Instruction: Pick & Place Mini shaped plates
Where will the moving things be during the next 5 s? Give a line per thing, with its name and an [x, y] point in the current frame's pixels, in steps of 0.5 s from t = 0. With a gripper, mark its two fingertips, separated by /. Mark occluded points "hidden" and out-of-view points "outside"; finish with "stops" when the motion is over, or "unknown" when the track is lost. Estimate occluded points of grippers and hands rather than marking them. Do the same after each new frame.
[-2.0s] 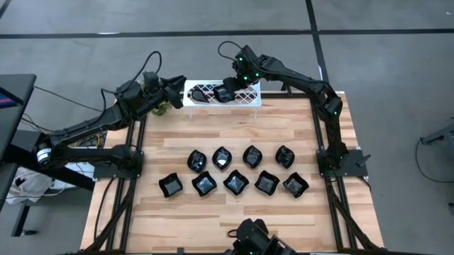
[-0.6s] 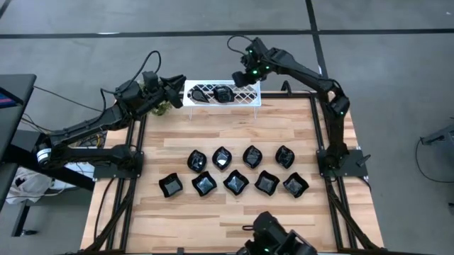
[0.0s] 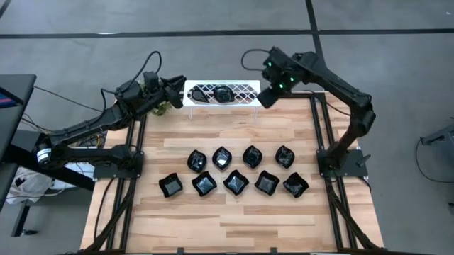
right gripper: [262, 101]/[258, 96] [276, 129]/[272, 124] [286, 147]/[282, 142] [284, 155]/[281, 149] stops

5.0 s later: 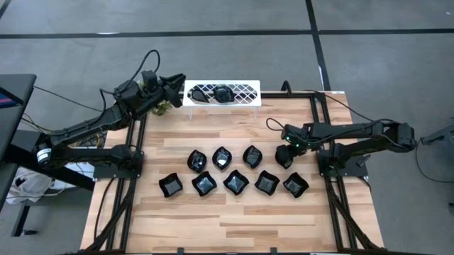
black leaf-shaped mini plate: [284, 157] [276, 137] [267, 118] [247, 96] [236, 87] [231, 87] [225, 86] [223, 85] [223, 88] [223, 91] [223, 92]
left gripper: [186, 76]/[183, 74] [186, 75]/[183, 73] [185, 75]/[182, 73] [188, 82]/[186, 79] [187, 91]/[185, 88] [184, 103]/[182, 100] [180, 115]/[179, 112] stops
right gripper: [284, 154]/[282, 152] [276, 135]/[275, 132] [268, 115]/[267, 113] [250, 94]/[248, 91] [239, 84]/[238, 82] [234, 82]/[232, 79] [228, 80]/[227, 77] [225, 78]/[224, 76] [226, 81]/[224, 78] [226, 84]/[225, 81] [226, 87]/[224, 84]

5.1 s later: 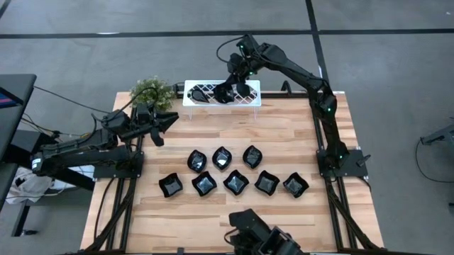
right gripper: [226, 87]/[224, 84] [226, 88]/[224, 85] [229, 89]/[223, 85] [230, 85]/[224, 83] [239, 85]/[232, 81] [253, 95]/[246, 90] [261, 115]/[254, 110] [265, 139]/[258, 136] [260, 142]/[255, 137] [260, 150]/[255, 147] [259, 152]/[255, 149]

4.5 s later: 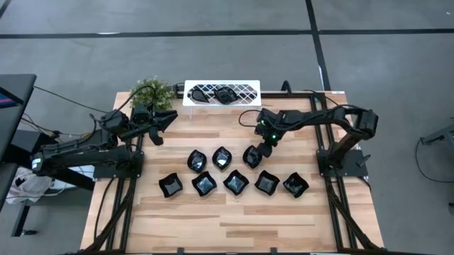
black leaf-shaped mini plate: [253, 157] [251, 158] [251, 160] [253, 161] [253, 156] [253, 151] [251, 126] [245, 106] [238, 98] [231, 95] [223, 94]
right gripper: [260, 150]/[255, 147] [259, 152]/[255, 149] [258, 154]/[255, 151] [258, 153]/[255, 151] [258, 148]/[255, 146] [258, 144]/[255, 142] [255, 118]/[253, 115] [250, 98]/[248, 96] [243, 90]/[240, 87] [235, 87]/[233, 84] [228, 85]/[226, 83]

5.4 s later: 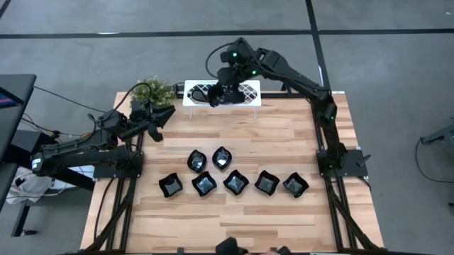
black leaf-shaped mini plate: [215, 96] [206, 98] [202, 99] [199, 98] [199, 95] stops
left gripper: [175, 109]/[174, 106] [187, 113]/[186, 110] [189, 109]/[186, 105] [190, 104]/[185, 99] [190, 97]/[181, 89] [193, 94]/[184, 84] [198, 93]/[189, 83] [201, 93]/[193, 83] [200, 93]/[193, 86] [198, 93]/[193, 88] [196, 93]/[194, 89]
right gripper: [219, 88]/[217, 86] [211, 93]/[209, 91] [207, 95]/[205, 93] [205, 95]/[203, 93] [205, 93]/[203, 91] stops

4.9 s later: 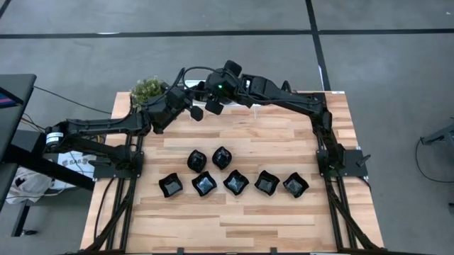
black leaf-shaped mini plate: [199, 92] [199, 92] [199, 92] [199, 93] [199, 93] [199, 93] [197, 88] [201, 85] [212, 83] [228, 81] [226, 86]
left gripper: [196, 93]/[194, 89] [196, 92]/[194, 89] [196, 92]/[194, 89] [196, 92]/[194, 89] [196, 92]/[194, 89] [196, 93]/[194, 90] [193, 87]/[191, 84] [196, 86]/[194, 83] [207, 84]/[205, 82] [223, 82]/[221, 79] [221, 86]/[220, 83]
right gripper: [206, 91]/[204, 89] [206, 91]/[204, 89] [206, 92]/[203, 89] [206, 93]/[203, 88] [206, 94]/[203, 87] [206, 95]/[202, 86] [207, 96]/[203, 83] [225, 88]/[221, 75] [242, 77]/[241, 66] [257, 65]/[260, 57] [271, 62]/[275, 56]

